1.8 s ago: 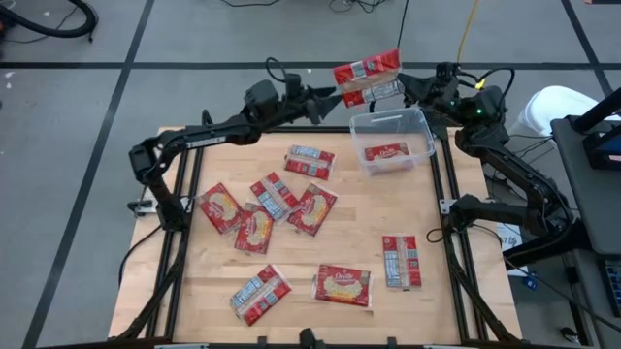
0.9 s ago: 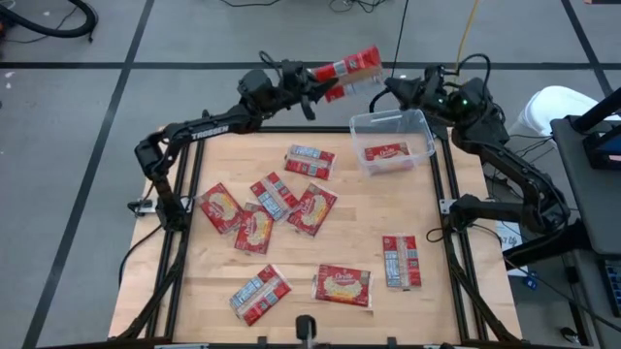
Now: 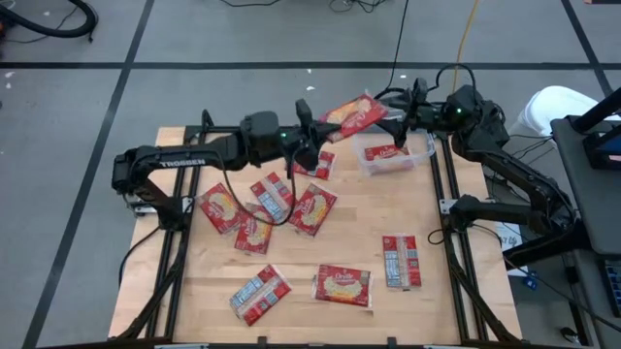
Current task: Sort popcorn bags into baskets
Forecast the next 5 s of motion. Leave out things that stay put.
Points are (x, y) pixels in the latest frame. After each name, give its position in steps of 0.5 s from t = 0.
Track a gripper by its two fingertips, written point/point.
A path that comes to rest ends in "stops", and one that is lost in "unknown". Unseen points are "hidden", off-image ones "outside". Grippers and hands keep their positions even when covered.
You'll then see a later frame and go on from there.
red popcorn bag: (353, 116) (333, 106) (332, 112) (332, 118) (336, 118) (343, 111) (353, 106) (363, 100) (361, 111) (352, 133) (344, 151)
robot's left gripper: (341, 129)/(341, 131) (325, 115)/(325, 116) (319, 117)/(319, 118) (328, 126)/(328, 128) (330, 128)/(332, 134) (313, 118)/(326, 133) (303, 116)/(308, 120) (297, 97)/(302, 99) (303, 85)/(304, 86) (315, 111)/(319, 112) (329, 135)/(333, 140)
robot's right gripper: (379, 99)/(373, 117) (378, 100)/(373, 115) (367, 101)/(366, 113) (343, 107)/(342, 120) (340, 113)/(340, 113) (357, 98)/(357, 98) (366, 109)/(366, 109) (374, 89)/(374, 89) (362, 102)/(361, 101) (344, 130)/(344, 130) (342, 142)/(342, 142)

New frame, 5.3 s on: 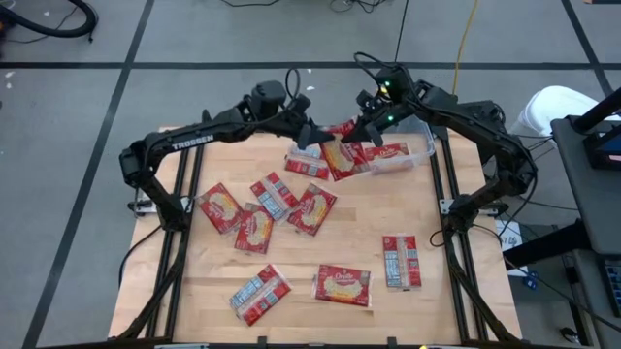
red popcorn bag: (343, 150) (337, 112) (344, 71) (348, 68) (357, 78) (374, 101) (390, 127) (395, 142) (393, 148) (385, 151) (385, 151)
robot's left gripper: (333, 137)/(334, 139) (325, 102)/(325, 102) (323, 67)/(323, 67) (328, 65)/(328, 65) (326, 79)/(331, 82) (312, 114)/(320, 116) (316, 121)/(321, 123) (318, 125)/(323, 127) (318, 126)/(323, 128) (319, 126)/(323, 128) (309, 140)/(315, 142)
robot's right gripper: (342, 140)/(342, 139) (357, 116)/(360, 112) (369, 92)/(373, 87) (366, 77)/(367, 75) (375, 70)/(375, 70) (393, 102)/(393, 102) (407, 121)/(408, 121) (402, 140)/(403, 139) (406, 140)/(411, 137) (413, 132)/(422, 129) (415, 128)/(425, 126)

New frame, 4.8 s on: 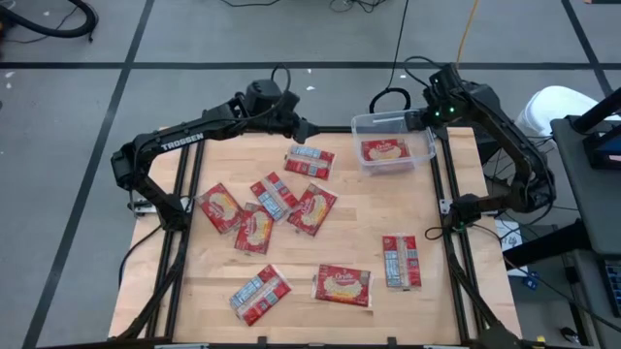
robot's left gripper: (317, 129)/(321, 131) (302, 153)/(308, 156) (303, 158)/(309, 162) (299, 173)/(304, 178) (296, 175)/(301, 181) (295, 174)/(300, 180) (283, 174)/(288, 181) (267, 209)/(276, 215) (281, 212)/(289, 227) (286, 206)/(294, 220) (286, 208)/(292, 220)
robot's right gripper: (414, 126)/(424, 124) (416, 127)/(426, 126) (418, 112)/(429, 112) (425, 112)/(431, 112) (424, 121)/(427, 122) (421, 128)/(424, 129) (391, 122)/(393, 123) (376, 142)/(378, 141) (374, 154)/(376, 152) (386, 169)/(387, 167) (387, 170)/(388, 168)

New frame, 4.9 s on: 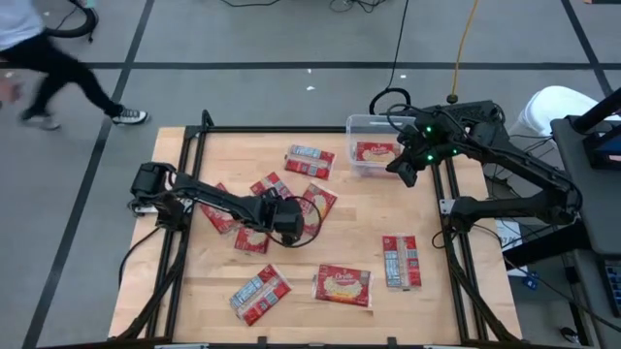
red popcorn bag: (276, 197) (276, 197) (281, 198) (287, 186) (286, 174) (300, 155) (297, 130) (295, 119) (294, 116) (285, 113) (285, 112)
robot's left gripper: (286, 206)/(293, 220) (287, 216)/(287, 217) (288, 205)/(288, 205) (281, 182)/(281, 182) (291, 166)/(291, 166) (301, 140)/(301, 140) (297, 114)/(297, 114) (291, 104)/(291, 104) (289, 100)/(289, 100) (281, 93)/(281, 93) (279, 94)/(279, 94)
robot's right gripper: (387, 170)/(388, 168) (387, 170)/(388, 168) (386, 169)/(387, 167) (374, 167)/(375, 161) (343, 174)/(346, 167) (321, 170)/(324, 167) (310, 159)/(309, 160) (320, 151)/(316, 156) (318, 137)/(311, 147) (303, 134)/(294, 146) (292, 125)/(277, 134)

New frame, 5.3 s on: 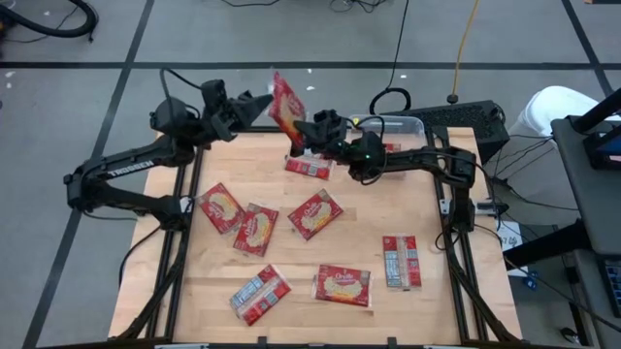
red popcorn bag: (287, 110) (288, 111) (316, 110) (343, 108) (369, 104) (381, 109) (382, 125) (380, 135) (380, 141) stops
robot's left gripper: (273, 96)/(273, 96) (265, 109)/(265, 111) (255, 131)/(257, 135) (270, 140)/(273, 144) (274, 141)/(278, 146) (275, 137)/(279, 142) (275, 138)/(279, 142) stops
robot's right gripper: (295, 121)/(286, 125) (295, 120)/(294, 121) (306, 121)/(305, 121) (346, 114)/(346, 114) (373, 111)/(373, 111) (385, 113)/(386, 114) (386, 130)/(387, 130) (383, 141)/(383, 141) stops

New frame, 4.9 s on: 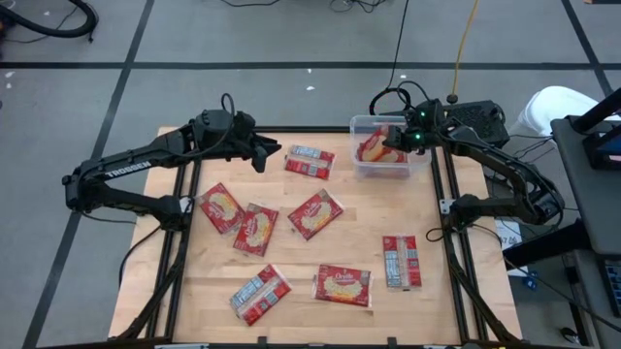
robot's left gripper: (277, 142)/(281, 146) (278, 143)/(282, 148) (278, 147)/(282, 152) (270, 152)/(275, 157) (275, 188)/(279, 194) (309, 190)/(312, 195) (310, 193)/(314, 198) (316, 203)/(318, 210) (321, 213)/(322, 220) (297, 217)/(298, 221) (303, 221)/(303, 222)
robot's right gripper: (382, 142)/(386, 144) (383, 141)/(387, 142) (391, 135)/(395, 137) (384, 138)/(387, 139) (370, 149)/(372, 150) (355, 184)/(358, 185) (344, 203)/(349, 204) (343, 210)/(351, 210) (343, 211)/(352, 210) (344, 216)/(352, 217) (340, 219)/(351, 221)

